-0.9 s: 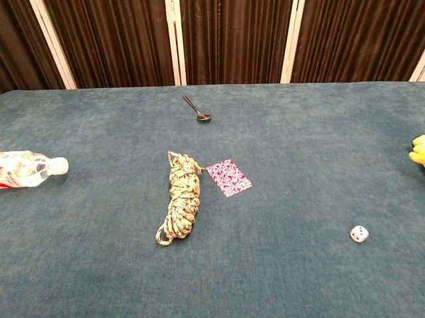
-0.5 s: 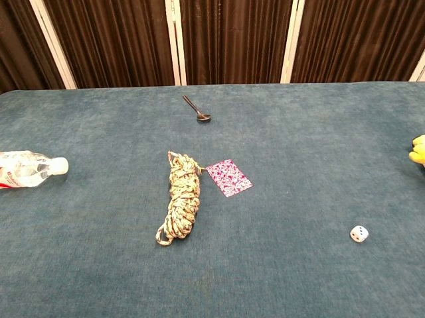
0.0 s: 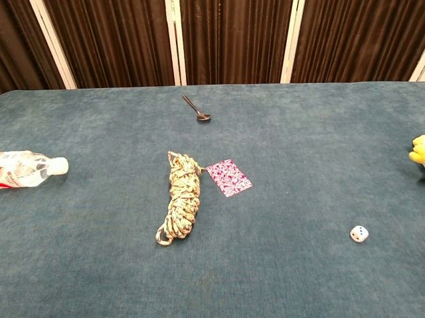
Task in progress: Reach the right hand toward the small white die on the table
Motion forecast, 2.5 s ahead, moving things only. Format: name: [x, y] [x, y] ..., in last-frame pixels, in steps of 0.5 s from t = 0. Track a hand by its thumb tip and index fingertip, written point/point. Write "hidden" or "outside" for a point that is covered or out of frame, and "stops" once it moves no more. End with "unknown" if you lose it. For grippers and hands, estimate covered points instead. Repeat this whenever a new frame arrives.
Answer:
black robot hand: outside [424, 248]/[370, 222] [422, 247]/[365, 222] [418, 254]/[361, 230] [423, 253]/[365, 226] [424, 233]/[371, 205]

